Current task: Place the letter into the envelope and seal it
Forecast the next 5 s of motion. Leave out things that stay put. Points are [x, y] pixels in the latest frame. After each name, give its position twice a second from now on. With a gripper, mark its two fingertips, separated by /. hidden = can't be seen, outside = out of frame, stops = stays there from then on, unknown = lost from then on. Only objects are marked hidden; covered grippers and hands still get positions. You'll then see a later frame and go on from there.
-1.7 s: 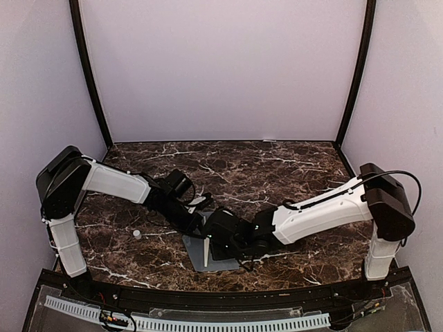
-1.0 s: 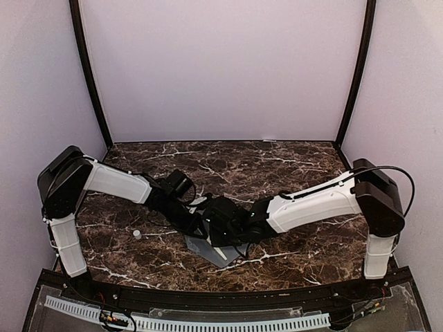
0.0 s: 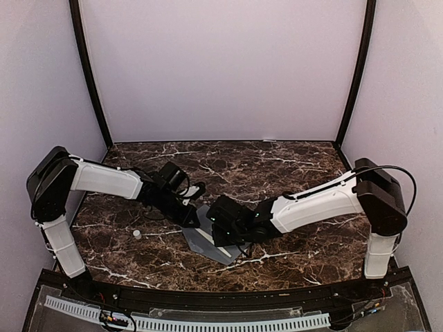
cream folded letter: [218, 232] [220, 236] stops
robot's left gripper: [197, 225]/[199, 226] [199, 225]/[201, 226] [204, 222]/[205, 223] stops
robot's right gripper: [217, 235]/[223, 234] [218, 238]/[224, 237] [221, 244]/[227, 243] [220, 251]/[226, 249] [219, 253]/[224, 251] [218, 251]/[224, 250] [218, 246]/[223, 245] [217, 239]/[222, 238] [215, 236]/[221, 235] [217, 247]/[223, 245] [219, 251]/[225, 250]

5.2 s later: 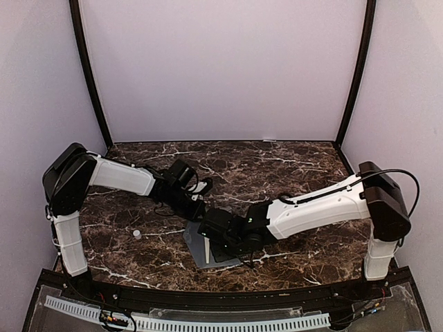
green and white glue stick: hidden hidden hidden hidden hidden hidden [247, 221] [252, 215] [256, 210] [257, 212] [253, 214]
robot's left gripper: [206, 221]/[207, 221] [206, 221]/[207, 221] [206, 221]/[207, 221] [206, 220]/[207, 221] [206, 220]/[207, 220] [206, 219]/[207, 220] [194, 210]/[197, 211] [181, 193]/[190, 193] [182, 190]/[188, 185] [167, 231]/[180, 223] [180, 228]/[188, 220]
robot's right gripper: [219, 250]/[225, 249] [217, 246]/[223, 245] [216, 240]/[221, 239] [215, 235]/[221, 234] [214, 231]/[220, 230] [215, 228]/[220, 227] [230, 220]/[236, 219] [249, 215]/[253, 215] [252, 209]/[255, 208] [253, 215]/[255, 214] [248, 219]/[251, 217]

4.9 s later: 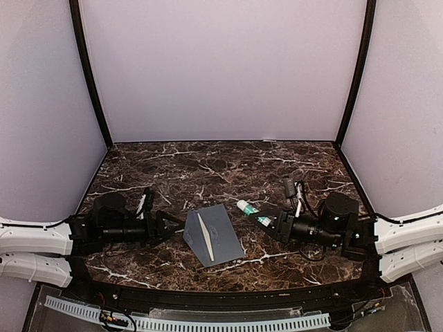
green and white glue stick: [255, 214] [236, 219] [231, 224] [227, 227] [226, 230] [226, 234] [228, 237] [238, 232] [248, 227] [253, 224] [257, 221]
robot's left gripper: [175, 233]/[184, 224] [213, 221]/[217, 216] [220, 226]/[224, 223] [223, 225]/[224, 222] [223, 226]/[224, 225] [226, 233]/[227, 232] [227, 234]/[228, 233] [223, 231]/[229, 228] [177, 217]/[188, 209] [163, 239]/[175, 231] [177, 240]/[186, 233]
robot's right gripper: [250, 217]/[253, 216] [233, 224]/[235, 222] [228, 228]/[230, 226] [223, 232]/[225, 229] [223, 234]/[224, 231] [219, 244]/[225, 235] [218, 250]/[221, 245] [220, 245]/[223, 242] [240, 237]/[243, 235] [241, 230]/[245, 229] [247, 227]/[251, 226]

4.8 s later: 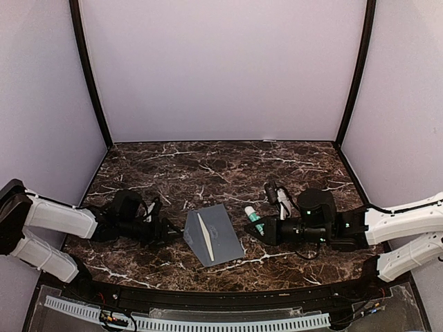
grey envelope: [214, 235] [215, 235] [214, 241] [212, 255] [214, 254] [220, 254] [227, 251] [233, 248] [236, 247] [239, 246] [240, 246]
cream folded letter: [218, 234] [219, 234] [218, 240] [215, 255] [217, 254] [221, 254] [228, 251] [233, 248] [236, 247] [239, 246] hidden
green and white glue stick: [256, 221] [259, 220] [260, 221] [260, 227] [256, 233] [252, 238] [250, 242] [250, 245] [251, 248] stops
robot's left gripper: [172, 242]/[182, 235] [188, 244]/[193, 240] [192, 241]/[192, 241] [181, 256]/[191, 255] [192, 251]/[202, 250] [201, 253]/[211, 252] [209, 253]/[218, 253] [214, 248]/[223, 247] [220, 247]/[228, 246] [225, 242]/[234, 241] [228, 243]/[236, 241]
robot's right gripper: [246, 227]/[250, 226] [248, 225]/[252, 225] [250, 225]/[254, 225] [250, 234]/[254, 233] [245, 240]/[249, 239] [244, 245]/[248, 244] [241, 248]/[246, 247] [239, 251]/[243, 251] [242, 256]/[246, 255] stops

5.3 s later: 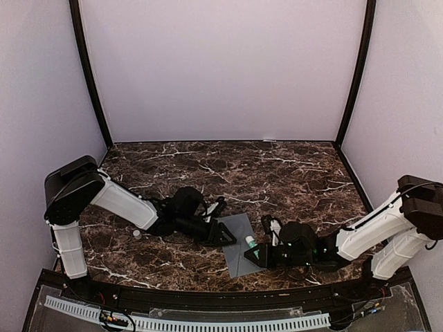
green and white glue stick: [255, 248] [251, 241] [245, 241] [240, 240] [240, 240] [240, 241] [240, 242] [238, 243] [234, 237] [233, 233] [237, 240]
robot's left gripper: [228, 243]/[235, 242] [227, 245]/[232, 244] [227, 245]/[231, 245] [226, 243]/[230, 243] [228, 251]/[231, 252] [234, 265]/[236, 265] [234, 266]/[235, 266] stops
robot's right gripper: [246, 254]/[250, 254] [242, 246]/[246, 246] [235, 244]/[239, 244] [232, 245]/[236, 245] [233, 245]/[237, 246] [232, 246]/[236, 246] [232, 248]/[235, 249] [230, 251]/[234, 251] [226, 241]/[230, 242] [223, 236]/[227, 237] [229, 247]/[233, 247]

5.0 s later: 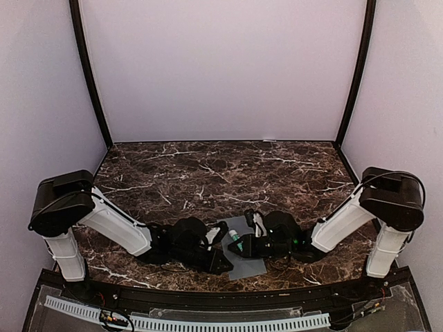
green and white glue stick: [237, 241] [238, 247] [236, 239] [234, 231] [236, 235] [238, 241] [240, 247] [243, 242] [244, 238] [242, 242] [241, 241]
robot's right gripper: [229, 248]/[233, 248] [230, 253]/[234, 253] [232, 245]/[236, 245] [227, 235]/[231, 236] [231, 238]/[235, 239] [234, 247]/[238, 247] [232, 254]/[236, 255] [236, 248]/[240, 248] [237, 243]/[241, 244] [233, 252]/[237, 252] [234, 248]/[238, 249]

